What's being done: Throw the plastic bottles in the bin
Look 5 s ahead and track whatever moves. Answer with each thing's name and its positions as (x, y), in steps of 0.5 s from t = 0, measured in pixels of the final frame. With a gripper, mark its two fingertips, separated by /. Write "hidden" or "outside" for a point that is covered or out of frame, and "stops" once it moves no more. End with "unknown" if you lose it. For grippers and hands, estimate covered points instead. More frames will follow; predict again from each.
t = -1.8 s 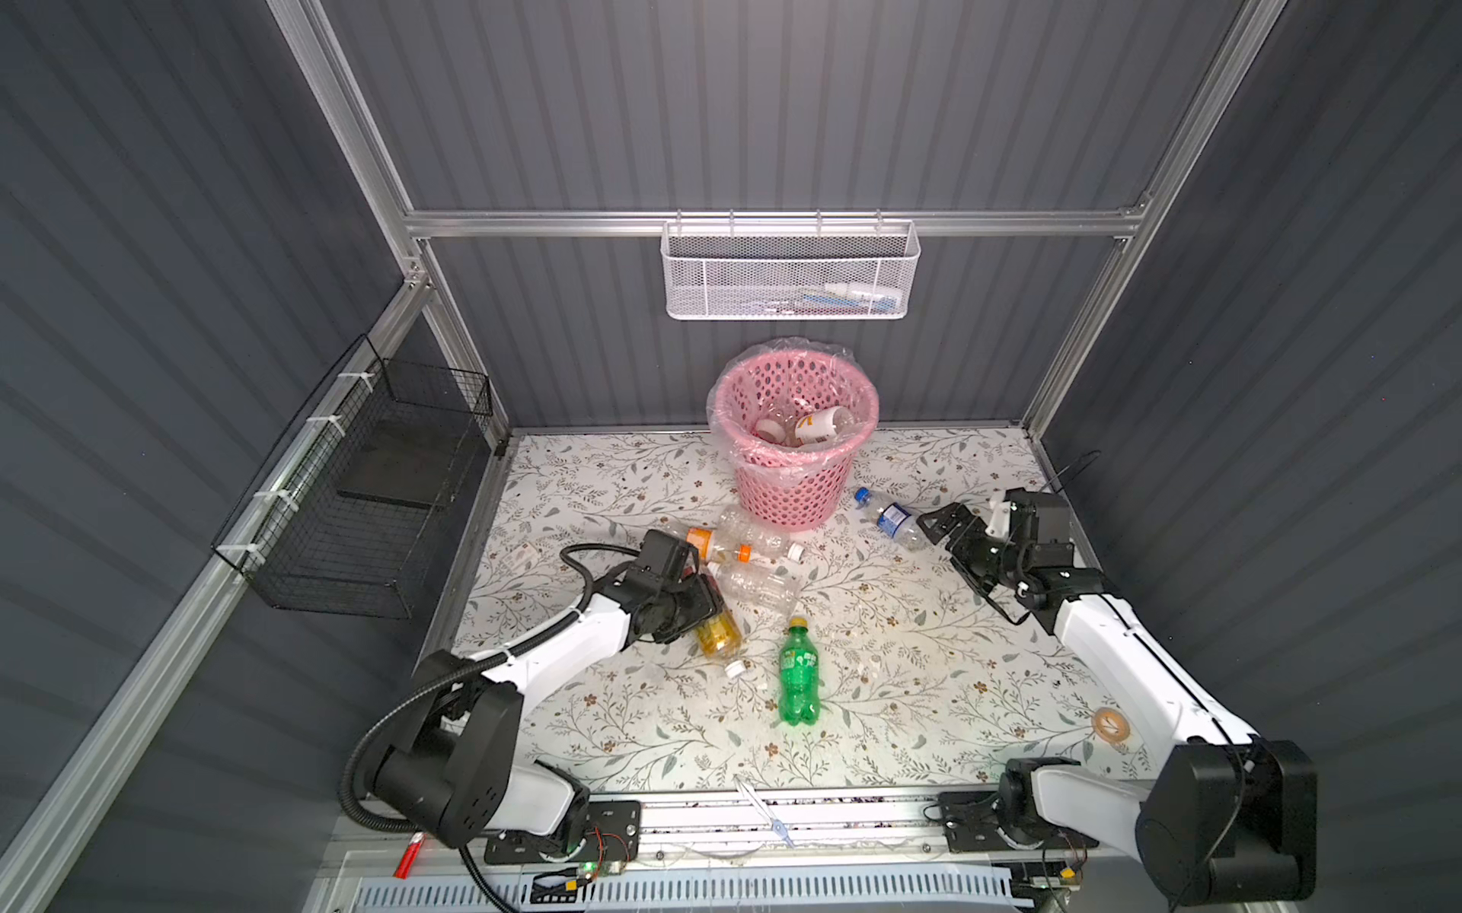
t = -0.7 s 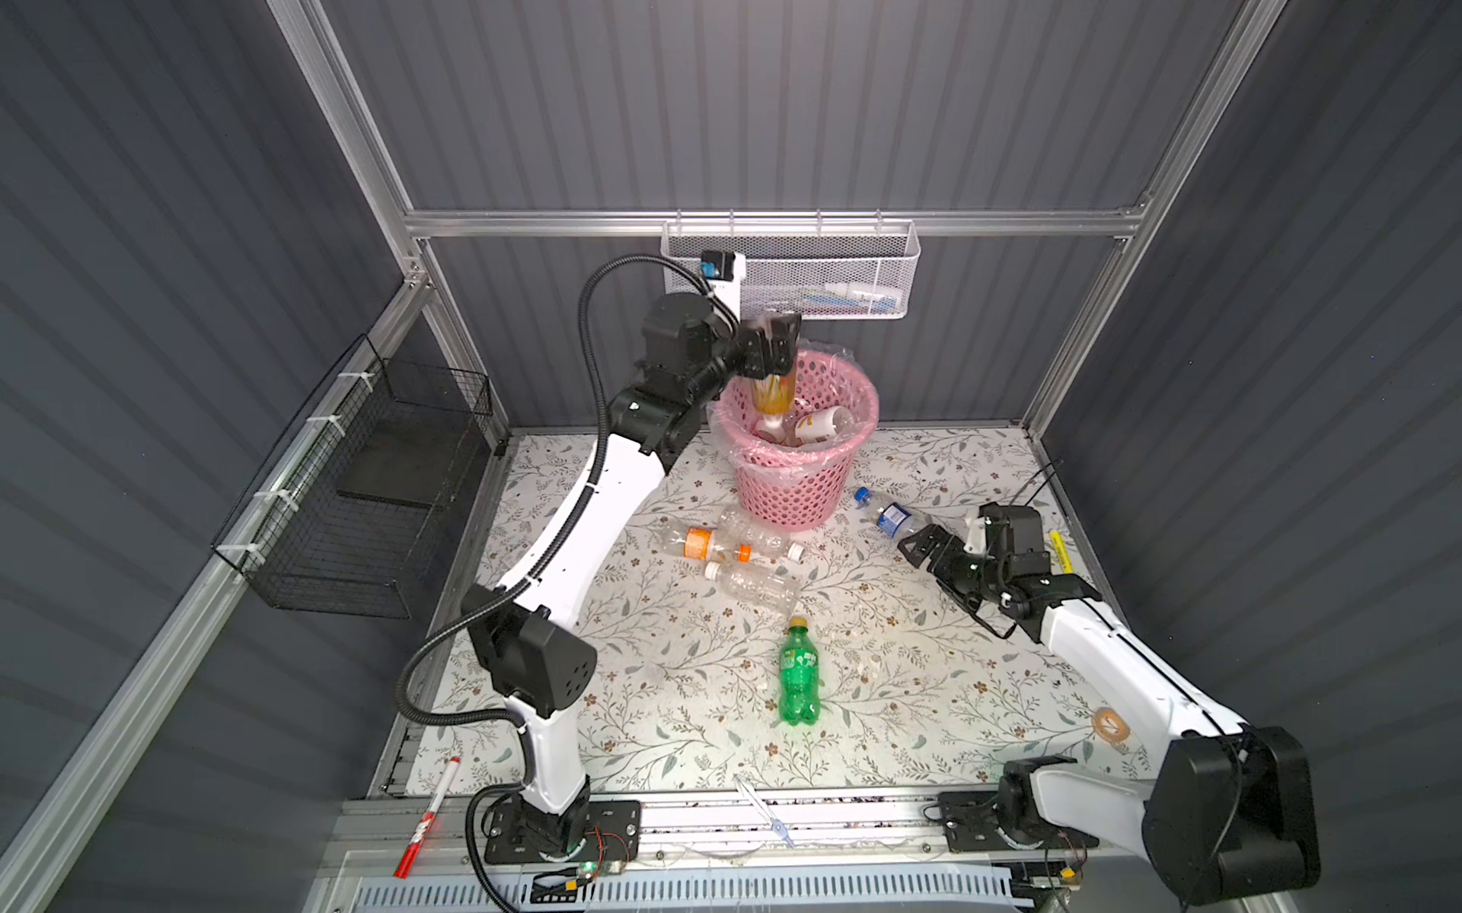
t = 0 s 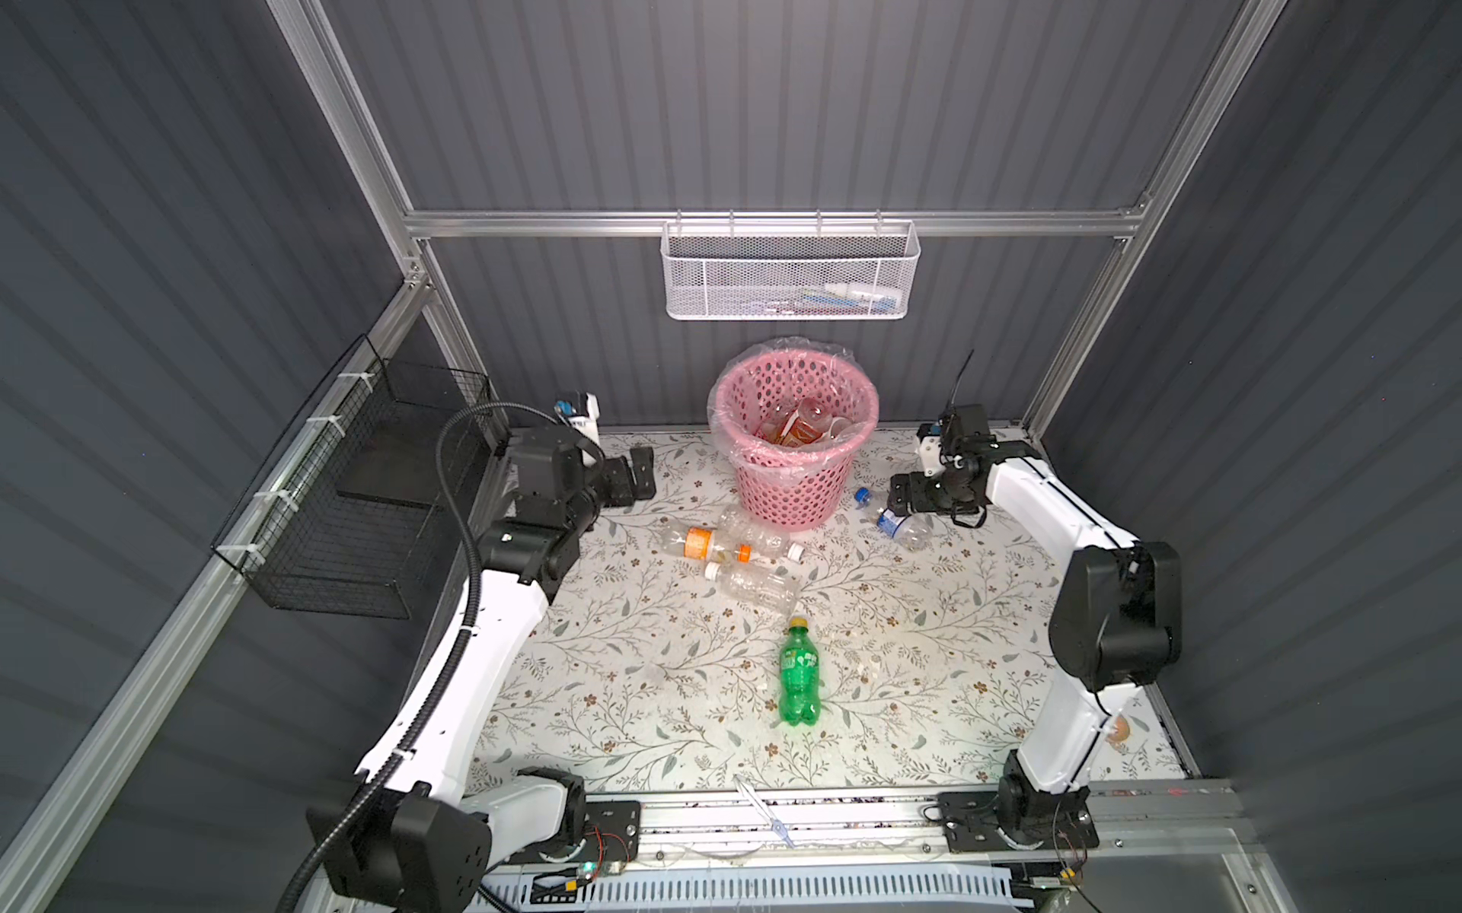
blue-label water bottle: (893, 518) (895, 517) (908, 509) (955, 469) (1025, 369) hidden hidden hidden hidden hidden hidden
green soda bottle: (800, 673) (800, 673) (800, 673) (800, 673) (800, 673) (800, 673) (800, 673) (799, 673) (787, 673) (777, 639) (722, 494)
robot's left gripper: (587, 460)/(648, 455) (595, 506)/(650, 496) (603, 512)/(656, 501) (613, 511)/(665, 502) (628, 515)/(676, 509) (650, 529)/(701, 538) (701, 560)/(751, 582) (764, 635)/(816, 654) (774, 655)/(811, 666) (778, 625)/(808, 637) (701, 495)/(741, 516)
robot's right gripper: (891, 503)/(938, 501) (878, 528)/(920, 518) (891, 527)/(917, 521) (940, 498)/(971, 498) (1004, 407)/(1044, 402) (840, 368)/(892, 363) (943, 421)/(998, 432) (969, 505)/(1015, 534) (970, 507)/(1013, 538) (954, 526)/(995, 556) (942, 534)/(983, 561)

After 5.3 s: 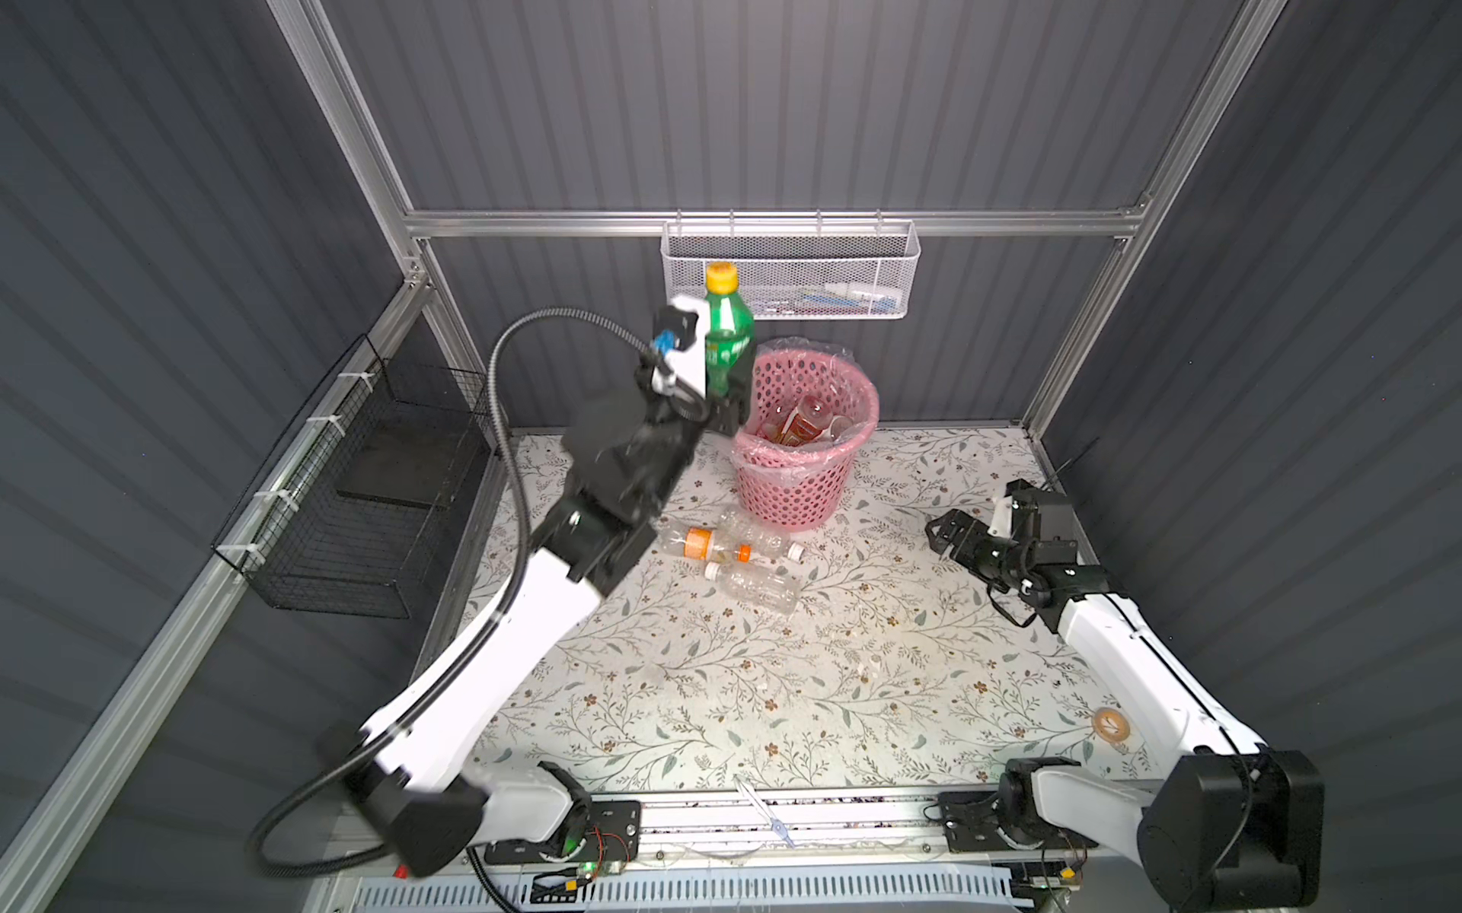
green soda bottle: (726, 336) (767, 420) stops
clear bottle with blue-white cap: (756, 587) (756, 587) (756, 587) (753, 588) (762, 584) (832, 535) (981, 452) (860, 385) (776, 390) (765, 411) (765, 411)
robot's left gripper: (700, 331)/(755, 347) (703, 358)/(768, 376) (571, 497)/(627, 488) (565, 518)/(618, 504) (566, 517)/(618, 503) (571, 520)/(622, 507) (576, 514)/(626, 503) (611, 528)/(661, 521) (616, 536)/(663, 525) (646, 542)/(691, 527) (679, 553)/(717, 527)
robot's right gripper: (928, 525)/(970, 550) (873, 532)/(922, 541) (771, 587)/(810, 555) (744, 609)/(772, 571) (749, 605)/(768, 580) (804, 558)/(833, 537) (947, 474)/(994, 460) (825, 324)/(891, 309) (876, 401)/(939, 397) (907, 476)/(966, 483) (908, 511)/(962, 524)

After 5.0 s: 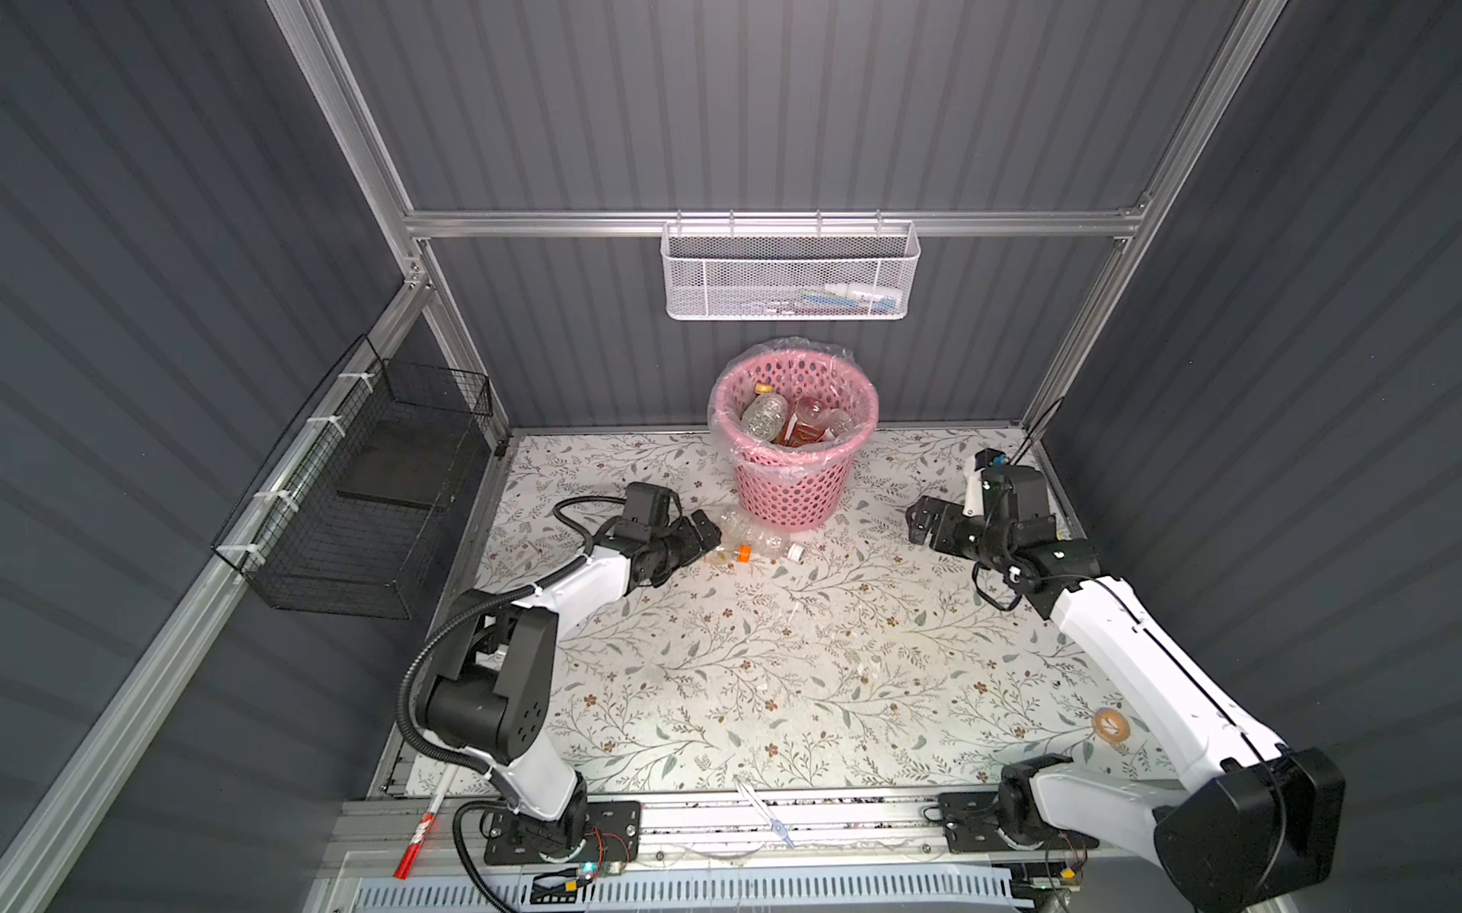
orange-label bottle: (708, 543) (701, 546) (681, 550) (669, 550) (648, 510) (662, 389) (754, 318) (836, 407) stops
robot's left gripper: (679, 553)/(717, 527) (685, 549)/(715, 528) (671, 551)/(701, 532) (661, 536)/(687, 521) (649, 518)/(672, 507) (595, 393)/(629, 401) (752, 297)/(805, 310) (584, 349)/(648, 348) (548, 506)/(596, 483) stops
robot's right gripper: (908, 511)/(962, 524) (905, 510)/(957, 525) (903, 512)/(954, 528) (899, 513)/(949, 529) (899, 513)/(949, 530) (904, 516)/(954, 532) (895, 514)/(943, 529) (886, 514)/(936, 527) (820, 564)/(867, 549) (760, 569)/(794, 534) (740, 558)/(767, 524)

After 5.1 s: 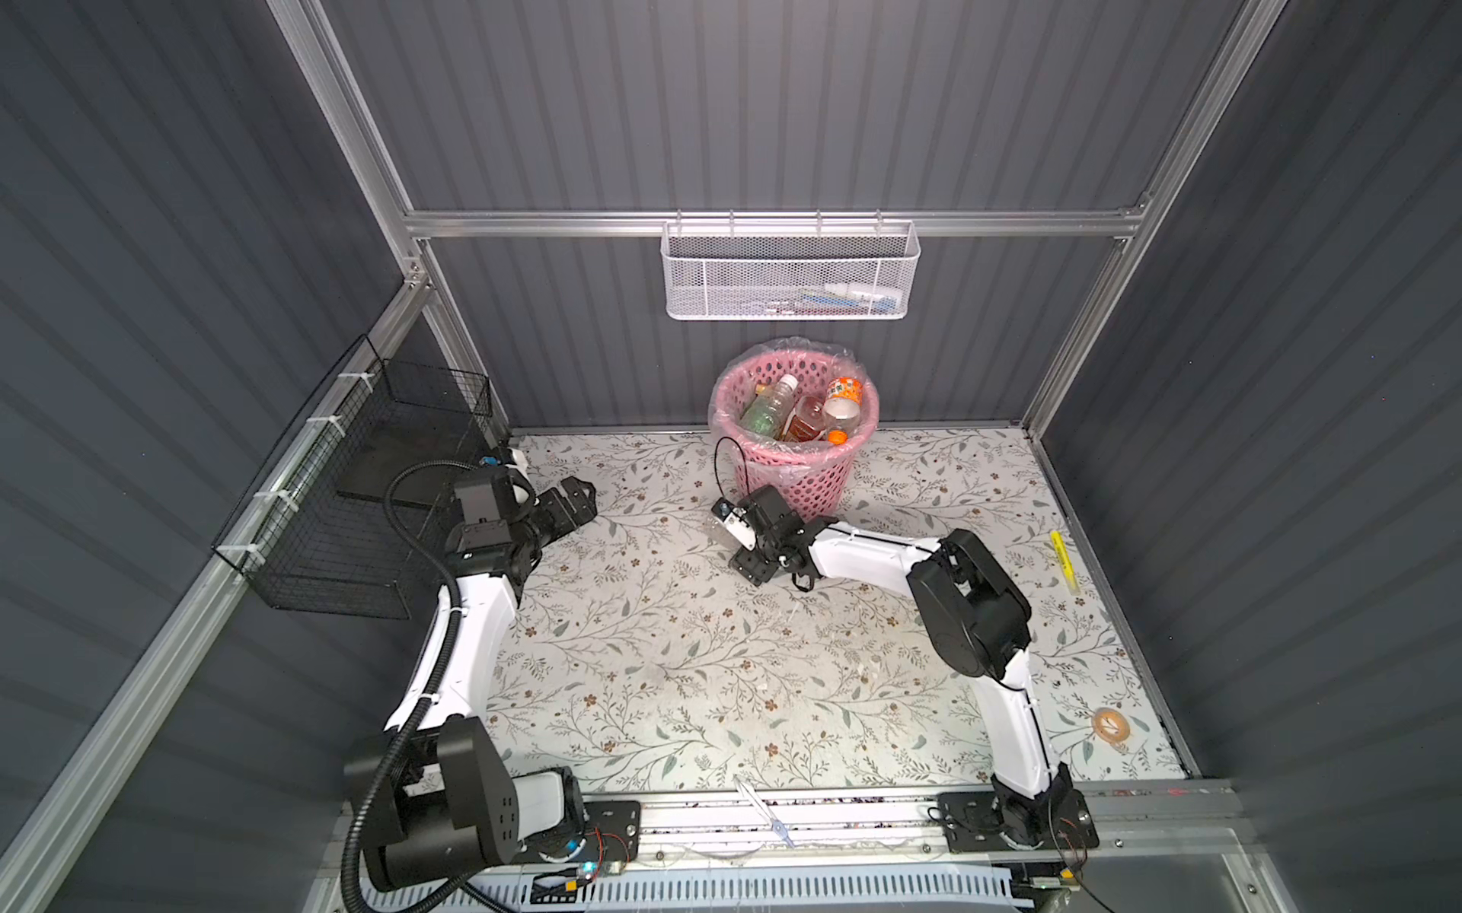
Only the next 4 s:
clear bottle with white cap: (754, 539) (768, 555) (912, 458) (817, 371) (762, 398) (756, 409) stops
robot's left gripper: (543, 510)/(589, 486) (544, 510)/(589, 486) (550, 500)/(595, 482) (571, 492)/(621, 484) (566, 498)/(618, 488) (544, 539)/(594, 515) (521, 586)/(573, 561) (551, 562)/(604, 550) (552, 556)/(604, 546)
robot's right gripper: (741, 561)/(765, 530) (752, 566)/(776, 541) (874, 493)/(917, 475) (783, 304)/(851, 285) (866, 399)/(935, 391) (968, 535)/(1028, 554) (981, 541)/(1039, 560) (966, 538)/(1023, 548) (965, 536)/(1021, 546)

